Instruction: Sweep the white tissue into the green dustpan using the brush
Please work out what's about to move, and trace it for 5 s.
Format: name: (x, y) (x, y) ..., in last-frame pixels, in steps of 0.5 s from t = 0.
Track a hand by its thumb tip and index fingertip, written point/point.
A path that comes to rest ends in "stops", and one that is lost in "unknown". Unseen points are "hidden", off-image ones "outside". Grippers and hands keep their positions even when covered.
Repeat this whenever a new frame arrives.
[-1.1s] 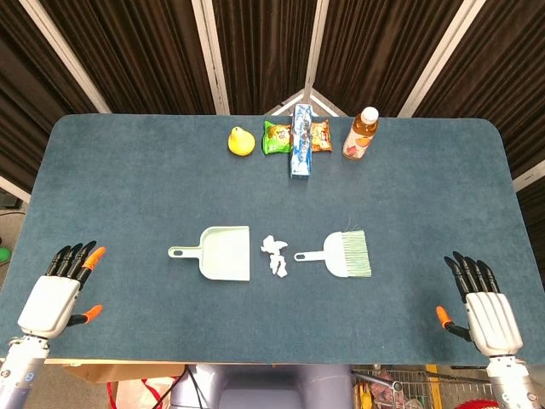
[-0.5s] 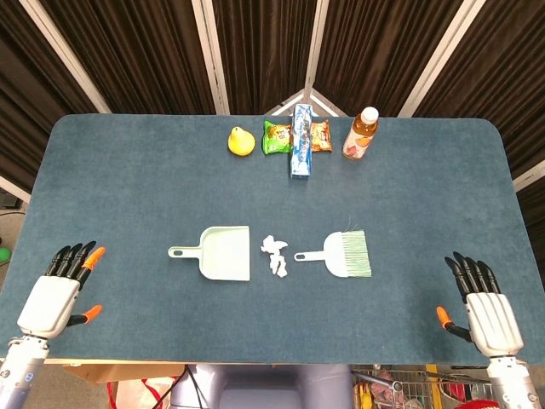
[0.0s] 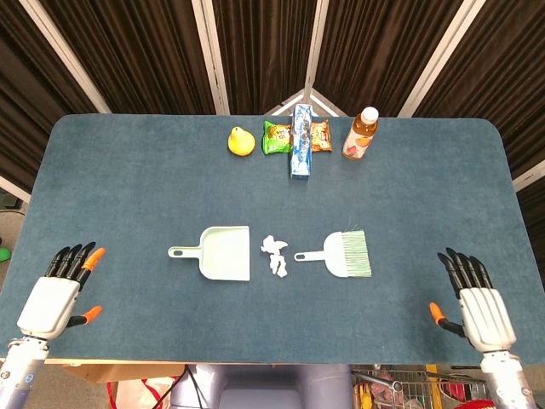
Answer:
small green brush: (341, 254) (341, 254) (341, 254) (341, 254) (341, 254) (342, 256) (337, 256) (328, 248) (329, 243) (334, 242) (337, 242)
left robot hand: (100, 308)/(104, 250) (100, 307)/(104, 249) (102, 307)/(106, 249) (103, 307)/(108, 249) (104, 307)/(108, 249) (105, 307)/(109, 249) (105, 307)/(111, 249) (114, 299)/(124, 242) (134, 277)/(146, 233) (155, 262)/(163, 237) (177, 265)/(184, 242)
right robot hand: (432, 304)/(439, 254) (381, 277)/(381, 244) (333, 266)/(329, 245) (319, 264)/(316, 246) (320, 264)/(319, 247) (320, 266)/(320, 250) (318, 259)/(319, 244) (318, 244)/(321, 228) (327, 238)/(329, 222) (333, 236)/(335, 221) (336, 237)/(337, 223)

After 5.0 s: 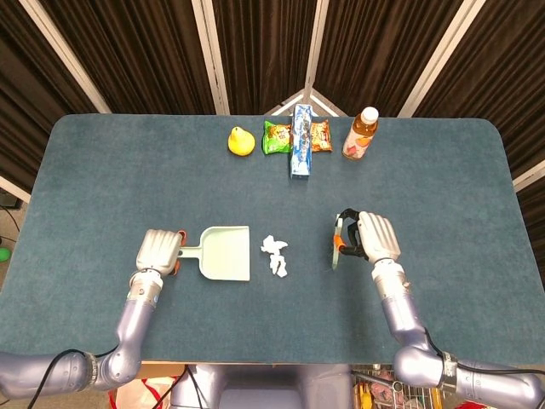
green dustpan: (218, 253) (219, 256) (225, 256) (235, 256) (240, 257) stops
small green brush: (337, 242) (338, 244) (327, 251) (299, 258) (258, 264) (261, 258) (300, 244) (345, 238) (382, 236) (356, 255) (351, 258)
crumpled white tissue: (275, 256) (275, 256) (275, 256) (275, 256) (254, 258) (241, 261) stops
left robot hand: (177, 265)/(184, 242) (182, 264)/(188, 243) (188, 262)/(194, 241) (199, 261)/(205, 240) (205, 263)/(211, 242) (204, 268)/(211, 238) (198, 270)/(205, 227) (176, 263)/(182, 212) (141, 281)/(146, 222) (132, 293)/(136, 232) (114, 298)/(120, 240)
right robot hand: (336, 237)/(337, 223) (337, 239)/(338, 225) (326, 248)/(325, 234) (295, 255)/(296, 240) (256, 259)/(257, 243) (262, 252)/(262, 236) (301, 240)/(301, 225) (343, 237)/(344, 222) (378, 243)/(378, 224) (343, 278)/(340, 233) (379, 292)/(372, 243)

